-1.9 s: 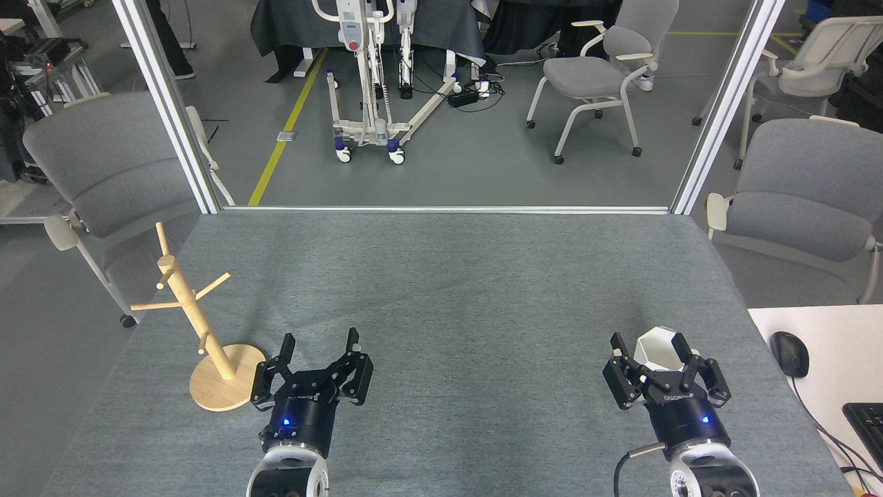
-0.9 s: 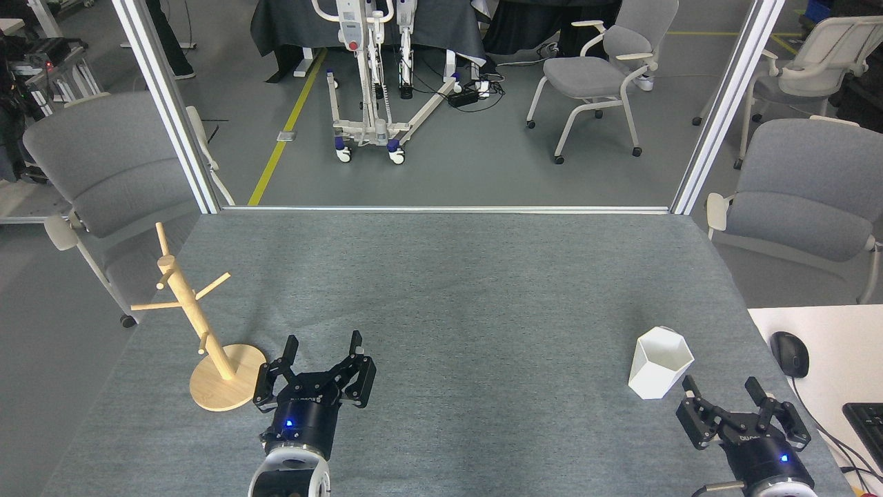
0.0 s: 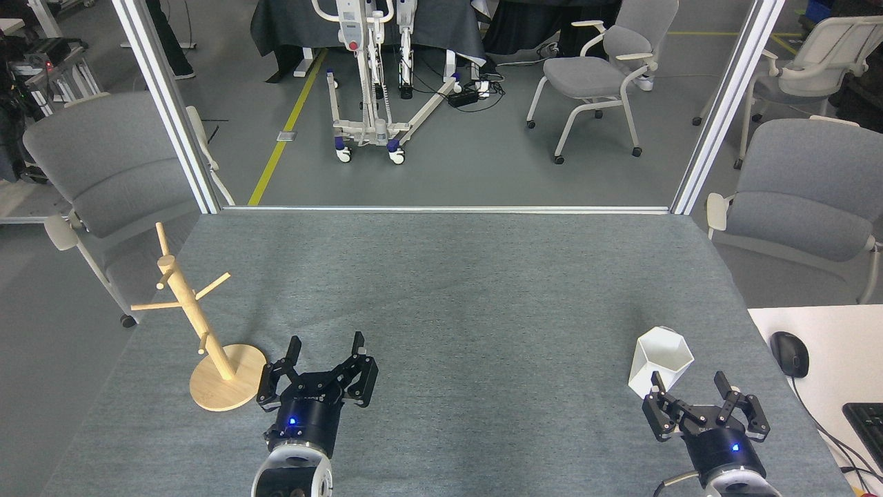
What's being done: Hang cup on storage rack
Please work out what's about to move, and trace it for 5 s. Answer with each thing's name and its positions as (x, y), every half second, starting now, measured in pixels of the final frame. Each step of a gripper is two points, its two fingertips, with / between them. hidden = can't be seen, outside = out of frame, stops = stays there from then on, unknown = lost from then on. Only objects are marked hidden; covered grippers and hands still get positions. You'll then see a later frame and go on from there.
white faceted cup: (660, 363) (660, 363) (660, 363) (660, 363) (660, 363) (660, 363) (660, 363) (662, 343) (679, 258) (610, 242) (539, 270)
robot's left gripper: (290, 335)/(348, 329) (292, 331)/(349, 325) (294, 333)/(351, 327) (296, 333)/(353, 327) (298, 336)/(354, 330) (298, 337)/(354, 331) (298, 338)/(354, 331) (297, 338)/(353, 331) (289, 321)/(349, 320) (350, 326)/(410, 343) (426, 283)/(479, 316)
robot's right gripper: (713, 378)/(656, 380) (701, 373)/(645, 376) (697, 370)/(642, 371) (693, 360)/(639, 361) (689, 357)/(636, 357) (687, 351)/(634, 351) (682, 348)/(636, 349) (666, 336)/(651, 336) (693, 232)/(677, 232) (619, 212)/(605, 210) (531, 259)/(518, 257)

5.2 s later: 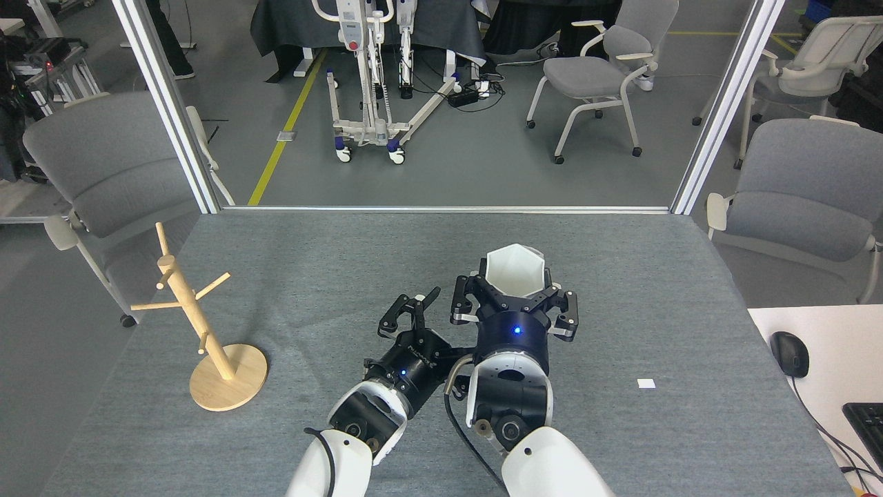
white faceted cup: (513, 286) (504, 288) (490, 294) (482, 309) (477, 308) (471, 332) (365, 382) (219, 418) (106, 394) (85, 349) (103, 337)
robot's left gripper: (436, 285)/(486, 320) (458, 287)/(506, 324) (463, 277)/(507, 309) (490, 301)/(490, 301) (484, 305)/(484, 305) (480, 328)/(480, 328) (381, 378)/(381, 378) (211, 420)/(211, 420) (98, 379)/(98, 379) (80, 334)/(80, 334) (100, 327)/(100, 327)
robot's right gripper: (521, 267)/(508, 265) (513, 269)/(500, 268) (497, 276)/(484, 275) (483, 295)/(470, 294) (498, 309)/(434, 306) (505, 257)/(437, 254) (638, 272)/(579, 271) (671, 340)/(612, 342) (666, 327)/(607, 330) (659, 328)/(601, 331) (658, 330)/(600, 333)

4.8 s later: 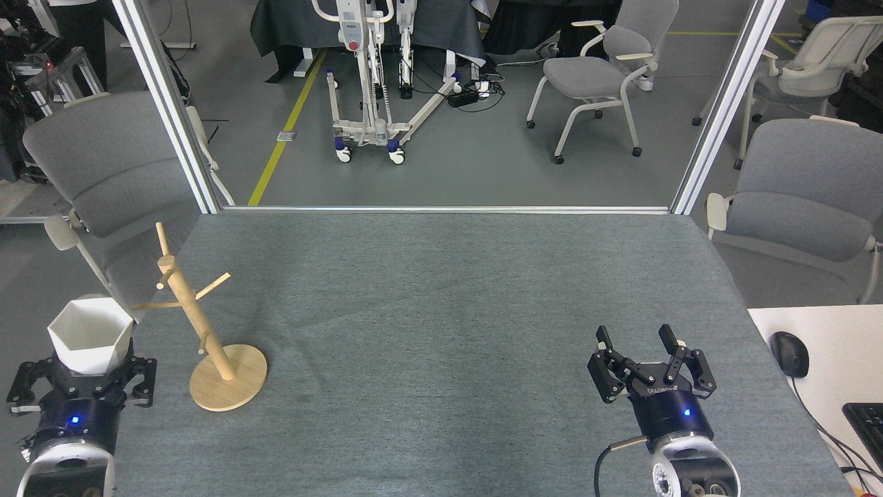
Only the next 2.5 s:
white faceted cup: (92, 340) (127, 331) (153, 334) (161, 345) stops
robot's left gripper: (90, 330)/(90, 330) (121, 322)/(121, 322) (136, 325)/(158, 327) (123, 339)/(185, 345) (139, 358)/(202, 364) (212, 389)/(270, 394)

